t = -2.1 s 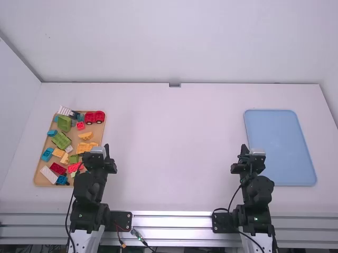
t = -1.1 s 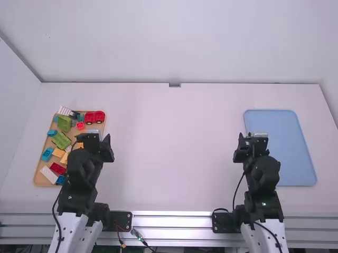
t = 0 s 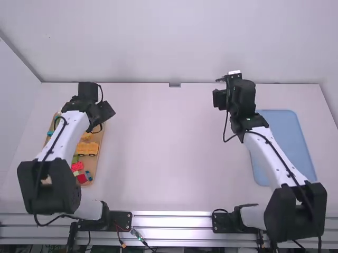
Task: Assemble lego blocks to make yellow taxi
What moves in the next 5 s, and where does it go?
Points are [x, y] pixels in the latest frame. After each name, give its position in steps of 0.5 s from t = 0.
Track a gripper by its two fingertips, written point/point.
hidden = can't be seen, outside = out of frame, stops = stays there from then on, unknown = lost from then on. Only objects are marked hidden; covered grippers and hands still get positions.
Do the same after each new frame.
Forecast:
yellow wheeled car base: [87, 149] [87, 149] [87, 149] [87, 149] [87, 149] [87, 148] [87, 149] [87, 148] [88, 142] [121, 120] [162, 138]
robot's left gripper: [92, 125]/[108, 113] [91, 140]/[101, 122] [84, 155]/[91, 136] [88, 160]/[94, 141] [89, 159]/[96, 142] [91, 153]/[95, 143] [93, 156]/[97, 143] [93, 153]/[97, 143] [90, 151]/[96, 141] [118, 129]/[130, 127] [163, 140]/[169, 151]
robot's right gripper: [216, 89]/[237, 85] [210, 86]/[233, 81] [208, 84]/[231, 78] [202, 84]/[225, 78] [202, 84]/[225, 78] [202, 84]/[225, 78] [202, 84]/[225, 78] [202, 84]/[225, 78] [202, 86]/[225, 79] [202, 86]/[225, 80] [203, 92]/[226, 87]

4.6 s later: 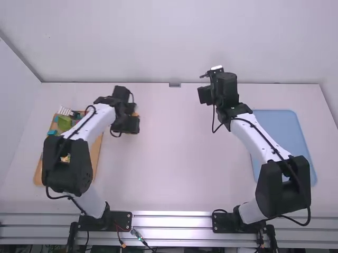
yellow wheeled car base: [129, 114] [170, 143] [176, 153] [173, 159] stops
robot's left gripper: [128, 130]/[139, 132] [168, 143]/[171, 155] [170, 150]/[169, 162] [168, 146]/[166, 167] [153, 122]/[162, 140] [92, 125]/[113, 119] [67, 148]/[82, 132] [50, 161]/[61, 145] [51, 159]/[61, 146] [57, 161]/[64, 151] [59, 159]/[64, 153]
robot's right gripper: [202, 88]/[225, 81] [206, 93]/[229, 87] [214, 94]/[239, 91] [214, 93]/[239, 90] [214, 91]/[239, 88] [214, 87]/[240, 84] [214, 86]/[240, 83] [213, 84]/[239, 82] stops

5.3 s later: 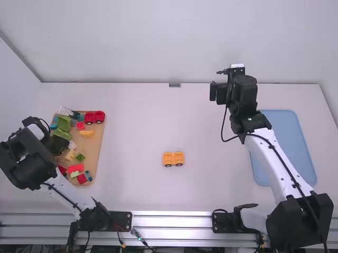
yellow rectangular brick: hidden hidden hidden hidden [126, 108] [143, 108] [158, 108] [160, 107] stops
robot's left gripper: [57, 161]/[66, 149] [60, 156]/[63, 152] [62, 152]/[65, 147] [87, 120]/[91, 118] [142, 111]/[145, 113] [155, 106]/[157, 109] [159, 110]/[160, 113] [162, 111]/[163, 114] [162, 109]/[163, 112] [162, 109]/[163, 113] [160, 105]/[165, 118]
robot's right gripper: [213, 82]/[239, 79] [213, 82]/[239, 80] [204, 80]/[228, 75] [183, 86]/[200, 77] [169, 104]/[171, 92] [166, 112]/[162, 99] [161, 111]/[158, 99] [158, 110]/[156, 102] [159, 110]/[157, 103] [158, 109]/[157, 105] [158, 106]/[157, 103]

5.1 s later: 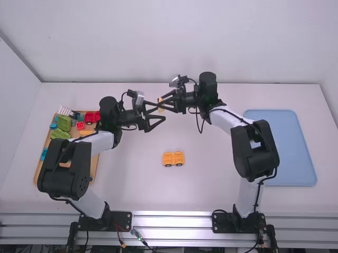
yellow rectangular brick: [161, 105] [180, 115] [187, 129] [194, 143] [198, 153] [196, 157] [194, 156] stops
robot's left gripper: [160, 106]/[165, 118] [149, 112]/[161, 117] [144, 104]/[158, 109] [143, 106]/[158, 110] [143, 106]/[158, 111] [143, 107]/[158, 111] [143, 107]/[158, 111] [143, 107]/[158, 111] [143, 109]/[158, 113] [157, 118]/[164, 132] [167, 135]/[167, 156]
robot's right gripper: [158, 104]/[159, 100] [176, 115]/[181, 113] [194, 137]/[200, 137] [201, 149]/[206, 153] [197, 150]/[200, 155] [198, 156]/[200, 161] [194, 151]/[198, 163] [196, 139]/[203, 150] [200, 112]/[219, 116] [196, 127]/[202, 114] [194, 142]/[193, 124]

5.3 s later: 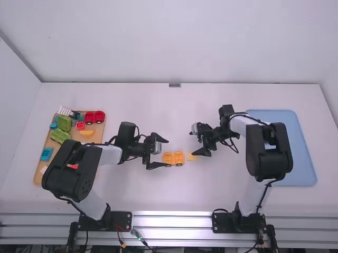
yellow rectangular brick: [193, 156] [193, 156] [193, 156] [193, 156] [192, 154] [185, 149] [179, 148] [177, 151] stops
robot's left gripper: [168, 142]/[168, 164] [169, 146]/[169, 166] [170, 145]/[170, 164] [171, 147]/[171, 167] [172, 151]/[172, 170] [173, 152]/[173, 164] stops
robot's right gripper: [192, 154]/[190, 135] [190, 161]/[190, 145] [191, 159]/[191, 152] [191, 159]/[191, 155] [190, 158]/[189, 153] [184, 154]/[183, 149] [178, 151]/[177, 146] [178, 154]/[178, 148] stops

